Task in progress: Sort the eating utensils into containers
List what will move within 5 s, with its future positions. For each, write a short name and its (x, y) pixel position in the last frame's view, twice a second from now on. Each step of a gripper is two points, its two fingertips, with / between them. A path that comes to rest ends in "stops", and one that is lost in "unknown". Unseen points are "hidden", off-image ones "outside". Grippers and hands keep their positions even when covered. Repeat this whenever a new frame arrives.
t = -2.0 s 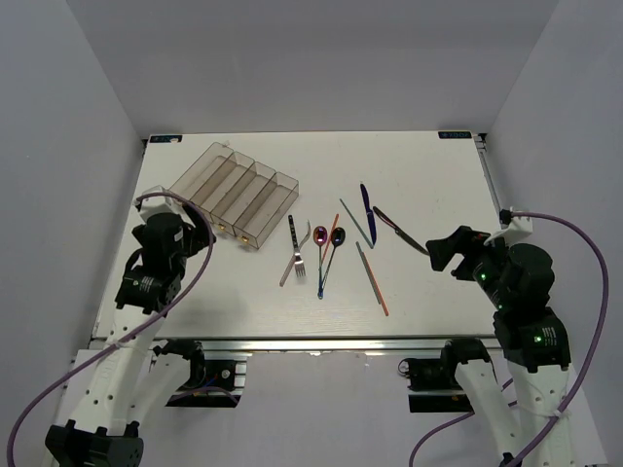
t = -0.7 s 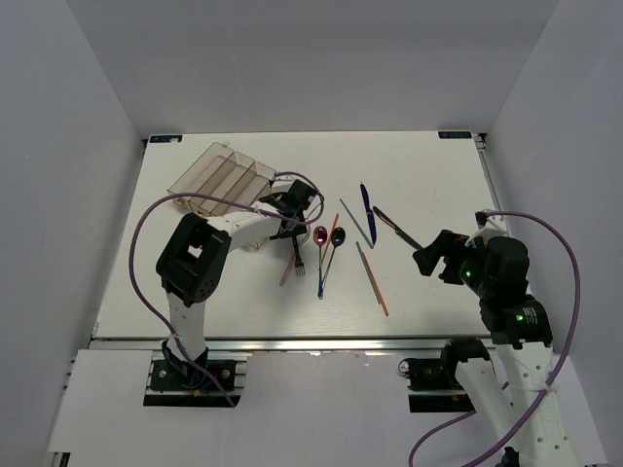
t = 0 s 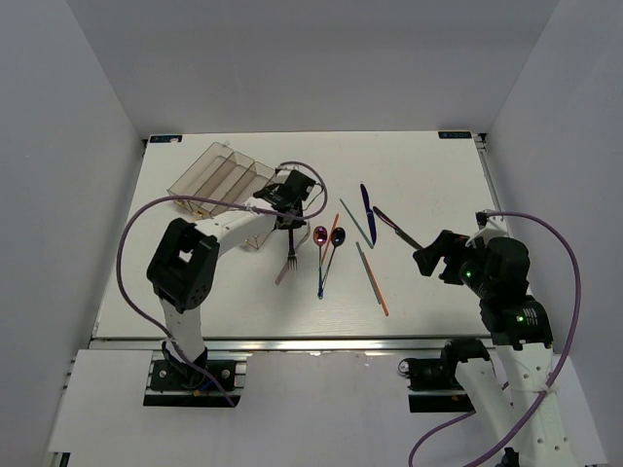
black-handled fork: (291, 240) (259, 192) (262, 198) (268, 206) stops
pink-handled fork: (293, 254) (293, 254) (293, 254) (293, 254) (293, 254) (293, 254) (293, 254) (291, 249) (275, 219) (267, 206) (265, 211)
robot's left gripper: (289, 222)/(292, 222) (278, 175)/(281, 177) (279, 179)/(281, 181) (274, 187)/(280, 191) (270, 170)/(295, 184) (290, 236)/(310, 248) (281, 258)/(301, 268) (289, 260)/(289, 260) (267, 188)/(267, 188) (264, 199)/(264, 199) (256, 196)/(269, 205)

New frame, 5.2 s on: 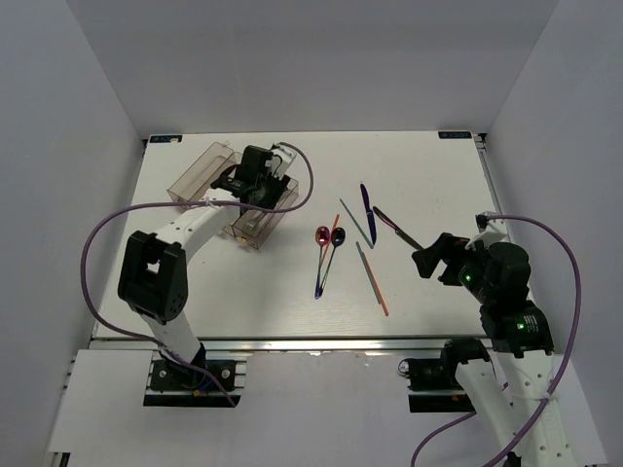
iridescent spoon: (320, 257) (320, 257) (320, 257) (320, 257) (320, 257) (320, 257) (319, 259) (316, 258) (308, 257) (307, 263) (309, 263)
robot's left gripper: (255, 189)/(272, 200) (314, 233)/(331, 239) (312, 250)/(327, 252) (309, 267)/(324, 270) (312, 268)/(324, 270) (315, 268)/(321, 270) (319, 271)/(319, 271) (314, 272)/(314, 272) (306, 267)/(306, 267) (304, 273)/(304, 273) (295, 258)/(323, 269)

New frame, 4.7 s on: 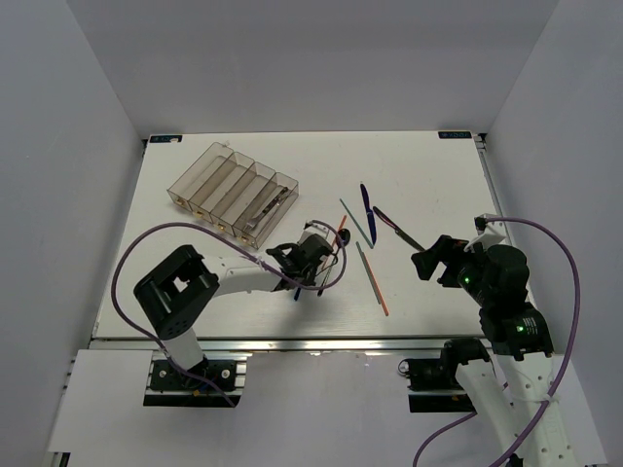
iridescent spoon: (309, 263) (309, 263) (309, 263) (309, 263) (295, 244) (246, 193) (239, 178) (247, 191) (248, 197) stops
robot's left gripper: (303, 271)/(308, 273) (295, 255)/(323, 265) (300, 252)/(316, 258) (312, 256)/(312, 256) (302, 245)/(302, 245) (240, 168)/(240, 168) (247, 172)/(247, 172) (243, 173)/(255, 180) (268, 162)/(286, 168) (294, 220)/(324, 226) (314, 231)/(343, 237)

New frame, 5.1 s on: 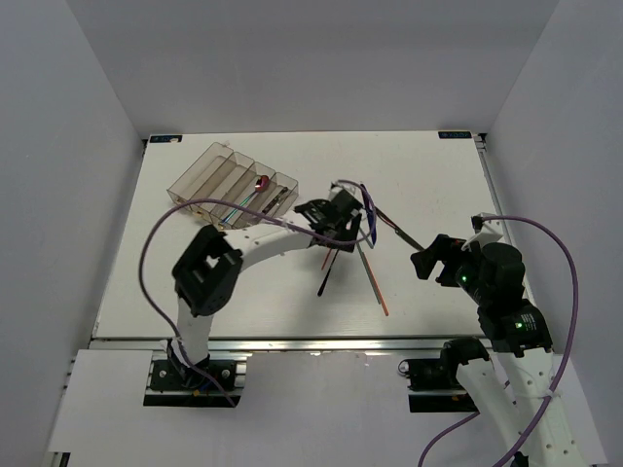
black spoon: (335, 258) (335, 258) (335, 258) (339, 261) (342, 264) (328, 255) (256, 184) (242, 188) (247, 199) stops
robot's left gripper: (316, 236)/(344, 244) (323, 252)/(344, 260) (334, 254)/(348, 260) (335, 255)/(347, 261) (346, 261)/(346, 261) (336, 249)/(336, 249) (254, 165)/(254, 165) (251, 175)/(251, 175) (240, 176)/(253, 184) (209, 147)/(242, 142) (199, 246)/(230, 236)
robot's right gripper: (413, 255)/(442, 258) (413, 255)/(442, 258) (413, 255)/(442, 258) (413, 255)/(442, 258) (413, 255)/(442, 258) (413, 255)/(442, 258) (413, 255)/(442, 258) (412, 255)/(441, 258) (411, 256)/(440, 259) (403, 253)/(431, 258) (398, 217)/(427, 218)

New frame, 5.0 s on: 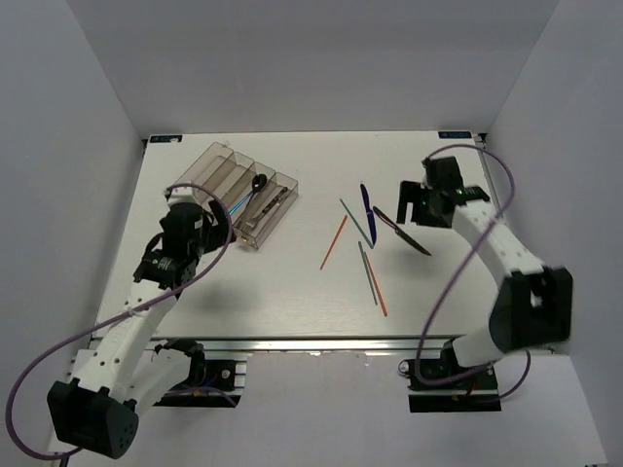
black knife: (401, 232) (401, 232) (401, 232) (399, 235) (400, 239) (367, 244) (327, 255) (310, 259) (243, 171) (221, 174) (219, 178)
robot's left gripper: (198, 235)/(229, 226) (203, 243)/(234, 234) (209, 243)/(240, 236) (212, 245)/(242, 238) (224, 241)/(253, 236) (288, 226)/(305, 220) (293, 217)/(312, 213) (309, 215)/(310, 215) (247, 135)/(248, 135) (230, 143)/(231, 144) (231, 144)/(233, 145)
robot's right gripper: (399, 221)/(429, 224) (378, 225)/(398, 218) (383, 226)/(398, 219) (393, 225)/(396, 223) (394, 227)/(397, 226) (363, 228)/(366, 227) (313, 234)/(316, 233) (305, 236)/(307, 235) (354, 218)/(382, 212) (364, 247)/(390, 236) (359, 248)/(384, 235)

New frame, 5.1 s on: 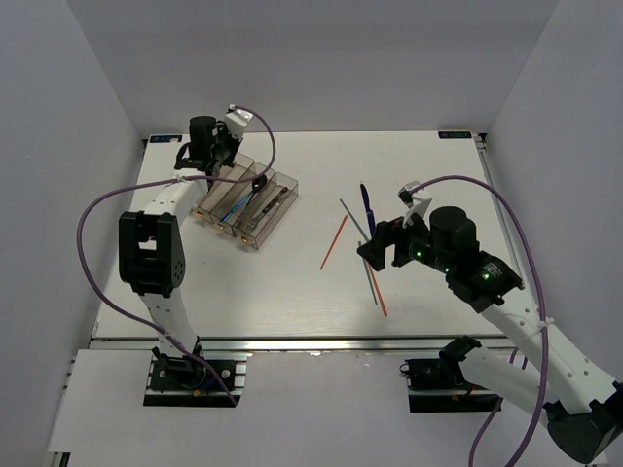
blue knife: (369, 214) (369, 214) (369, 214) (369, 214) (369, 214) (371, 213) (374, 205) (355, 220) (343, 230) (329, 224) (257, 143)
robot's left gripper: (231, 145)/(233, 146) (215, 146)/(242, 156) (191, 178)/(221, 169) (211, 225)/(238, 218) (211, 225)/(238, 218) (211, 225)/(238, 218) (259, 218)/(277, 206) (296, 183)/(311, 174) (316, 189)/(327, 181) (330, 193)/(330, 193) (259, 121)/(259, 121)
robot's right gripper: (359, 248)/(384, 235) (353, 237)/(380, 228) (361, 184)/(377, 184) (363, 192)/(375, 190) (365, 201)/(372, 200) (366, 200)/(370, 200) (372, 181)/(377, 181) (347, 211)/(351, 210) (333, 212)/(336, 210) (324, 213)/(327, 211) (361, 217)/(390, 211)

